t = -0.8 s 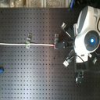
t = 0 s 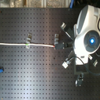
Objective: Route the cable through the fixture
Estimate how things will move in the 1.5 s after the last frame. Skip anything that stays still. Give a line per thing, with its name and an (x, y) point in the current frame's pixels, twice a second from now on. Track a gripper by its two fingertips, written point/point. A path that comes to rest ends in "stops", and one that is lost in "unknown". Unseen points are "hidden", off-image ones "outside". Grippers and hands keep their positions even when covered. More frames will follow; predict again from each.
robot's right gripper: (74, 46)/(74, 45) (77, 45)/(76, 44) (75, 42)/(75, 41) (72, 42)/(72, 41)

